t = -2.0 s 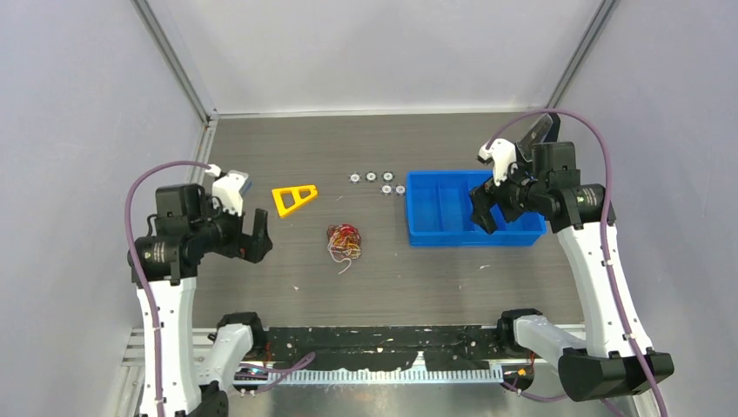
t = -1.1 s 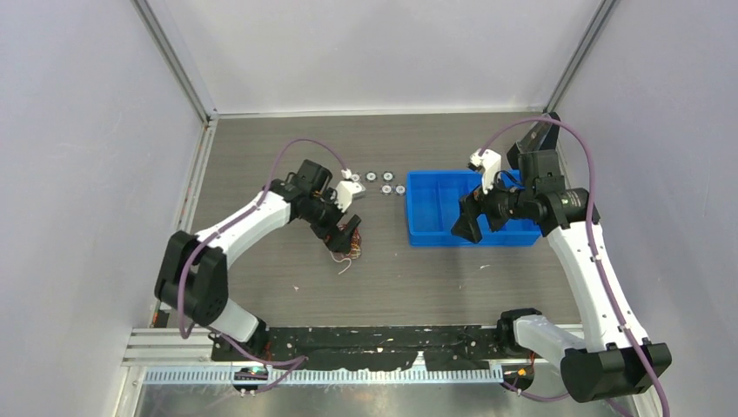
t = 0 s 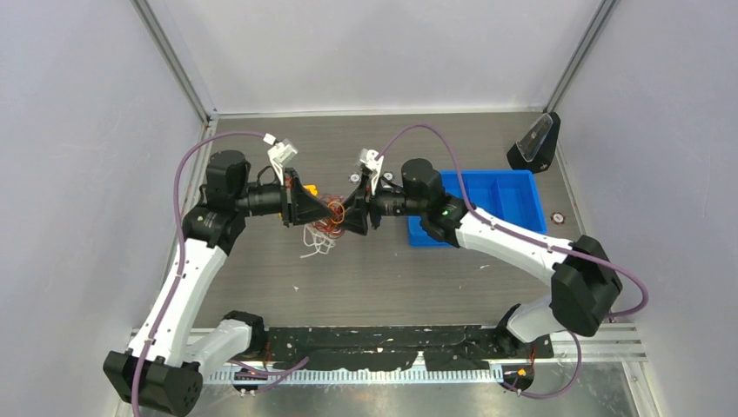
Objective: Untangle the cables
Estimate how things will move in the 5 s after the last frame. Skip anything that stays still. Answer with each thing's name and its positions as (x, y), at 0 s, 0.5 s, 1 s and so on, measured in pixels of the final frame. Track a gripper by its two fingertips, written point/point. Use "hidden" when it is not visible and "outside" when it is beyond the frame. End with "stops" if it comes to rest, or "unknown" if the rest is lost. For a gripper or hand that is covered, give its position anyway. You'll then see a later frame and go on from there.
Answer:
tangle of red, orange and white cables: (327, 220) (331, 212) (324, 208) (319, 201) (295, 192) (286, 192) (295, 200) (335, 198) (341, 224) (322, 238) (299, 246)
thin brown cable: (332, 214) (335, 207) (329, 203) (324, 196) (317, 181) (320, 172) (331, 169) (357, 165) (344, 184) (336, 177) (334, 156)
long white cable: (318, 238) (324, 227) (322, 226) (316, 220) (260, 218) (224, 234) (216, 261) (247, 250) (305, 242) (309, 239) (296, 237)
robot's left gripper: (333, 211)/(334, 211) (265, 170)/(266, 170) (263, 209)/(288, 225) (319, 206)/(322, 209) (253, 209)/(255, 209) (207, 248)/(208, 248) (202, 276)/(203, 276) (216, 237)/(239, 248) (309, 176)/(326, 209) (310, 191)/(310, 192) (272, 241)/(273, 241)
robot's right gripper: (334, 222)/(338, 209) (351, 203)/(351, 202) (349, 194)/(349, 193) (333, 192)/(333, 192) (373, 164)/(374, 163) (418, 124)/(419, 124) (436, 91)/(437, 91) (402, 95)/(402, 95) (342, 147)/(342, 146) (342, 141)/(342, 140) (375, 86)/(375, 86)

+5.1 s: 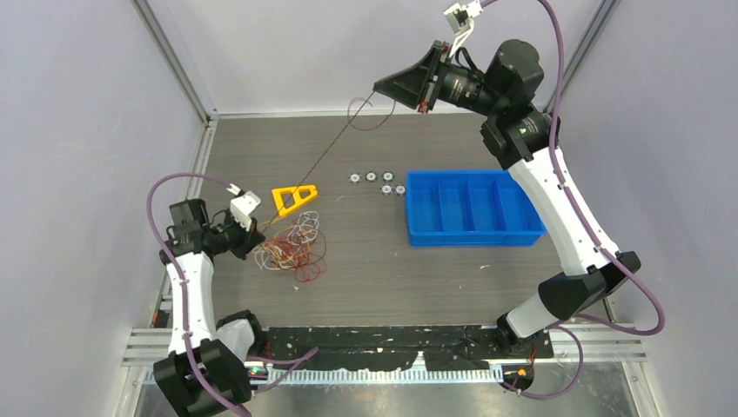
tangle of red, orange and white cables: (292, 248) (277, 243) (274, 245) stops
thin brown cable: (333, 150) (369, 100) (374, 127) (358, 195) (360, 219) (361, 224) (349, 212) (355, 222) (352, 236) (352, 247) (354, 250)
robot's left gripper: (263, 237)/(264, 238) (240, 265)/(241, 266) (233, 258)/(238, 263) (271, 228)/(284, 256) (290, 236)/(291, 266) (298, 234)/(298, 235) (305, 203)/(305, 204) (328, 216)/(328, 217) (343, 206)/(344, 206) (343, 241)/(343, 241) (342, 247)/(342, 247)
robot's right gripper: (377, 83)/(378, 83) outside outside (361, 135)/(361, 135) (368, 174)/(368, 173) (371, 187)/(372, 186) (364, 174)/(365, 174) (344, 185)/(344, 185) (341, 206)/(341, 206) (344, 231)/(346, 230) (353, 245)/(374, 233)

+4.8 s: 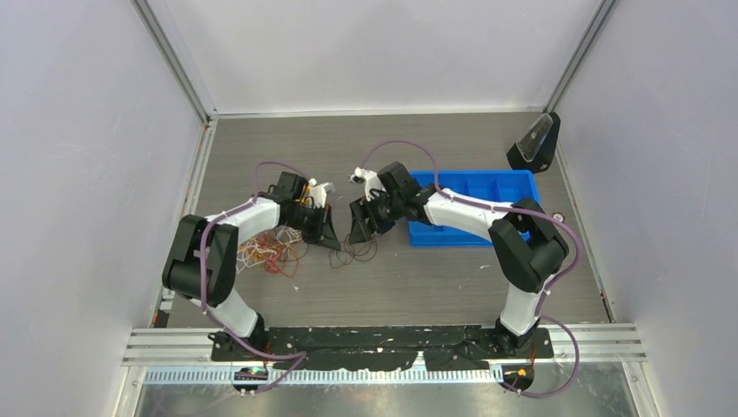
thin brown cable: (353, 251) (354, 249) (350, 251) (365, 266) (412, 206) (480, 200) (520, 207) stops
robot's left gripper: (340, 247)/(340, 247) (344, 244)/(345, 244) (347, 242)/(347, 242) (341, 236)/(347, 234) (307, 199)/(330, 208) (304, 203)/(328, 210) (302, 203)/(327, 208) (299, 202)/(326, 207) (293, 207)/(320, 213) (235, 232)/(264, 240) (279, 243)/(280, 243)
robot's right gripper: (350, 242)/(365, 233) (349, 246)/(370, 235) (335, 254)/(353, 243) (352, 255)/(353, 255) (410, 193)/(411, 192) (522, 161)/(522, 161) (529, 179)/(530, 179) (517, 201)/(518, 202) (506, 200)/(525, 199) (484, 177)/(513, 169) (332, 223)/(347, 207)

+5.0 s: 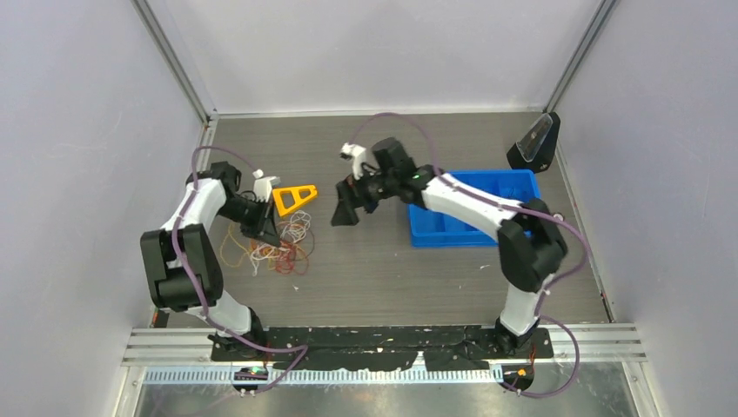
tangle of red, orange and white cables: (273, 245) (287, 238) (302, 236) (310, 241) (311, 249) stops
long white cable: (283, 237) (281, 218) (268, 180) (238, 139) (239, 146) (237, 145) (228, 163) (263, 183) (328, 253) (329, 264) (336, 249)
robot's left gripper: (279, 243)/(279, 243) (289, 218)/(289, 218) (236, 120)/(237, 120) (170, 24)/(171, 26) (172, 31)/(173, 32) (177, 38)/(178, 38) (180, 64)/(181, 64) (240, 152)/(241, 152) (306, 200)/(307, 200) (320, 199)/(320, 199) (322, 191)/(322, 192)
robot's right gripper: (334, 222)/(349, 206) (287, 247)/(292, 239) (304, 237)/(305, 236) (325, 256)/(326, 256) (332, 265)/(345, 244) (277, 223)/(284, 192) (259, 223)/(259, 223) (273, 141)/(273, 140) (310, 220)/(312, 208) (316, 223)/(319, 198) (314, 207)/(314, 206)

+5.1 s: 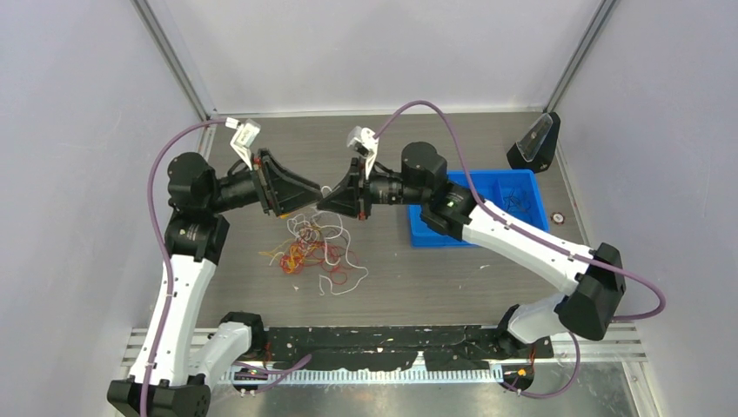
long white cable: (338, 247) (403, 206) (477, 162) (482, 140) (487, 132) (493, 133) (479, 147) (465, 161) (447, 181) (429, 200) (423, 203)
robot's left gripper: (320, 187)/(323, 192) (294, 153)/(313, 173) (300, 154)/(319, 167) (338, 183)/(351, 203) (396, 226)/(403, 243) (407, 226)/(407, 227) (456, 189)/(457, 190) (441, 203)/(450, 212) (385, 191)/(401, 208) (355, 189)/(373, 205) (339, 189)/(358, 204)
robot's right gripper: (319, 203)/(320, 202) (425, 127)/(425, 127) (558, 34)/(558, 33) (567, 6)/(568, 6) (561, 10)/(561, 10) (541, 45)/(542, 45) (514, 96)/(514, 95) (470, 126)/(471, 125) (443, 136)/(444, 136) (424, 182)/(424, 182) (421, 199)/(421, 199)

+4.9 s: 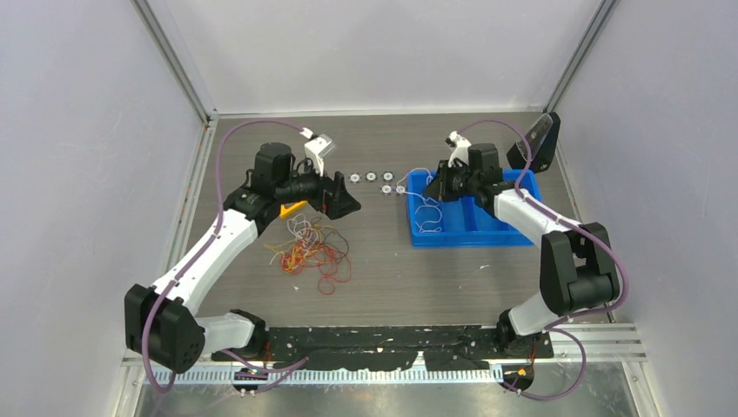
long white cable: (423, 202) (425, 207) (426, 208) (428, 208) (429, 209) (429, 216) (434, 217) (440, 213) (442, 210) (441, 209) (437, 212)
robot's left gripper: (341, 189)/(360, 204) (335, 190)/(356, 206) (333, 193)/(354, 208) (333, 193)/(353, 208) (325, 189)/(347, 203) (319, 188)/(341, 203) (310, 193)/(334, 207) (278, 223)/(303, 234) (282, 234)/(305, 243) stops
robot's right gripper: (423, 193)/(424, 193) (423, 219)/(424, 218) (420, 206)/(435, 200) (409, 175)/(426, 172) (414, 178)/(416, 178) (428, 209)/(428, 209) (426, 219)/(433, 217) (426, 203)/(447, 190) (467, 191)/(485, 190) (458, 195)/(470, 197) (463, 197)/(463, 197)

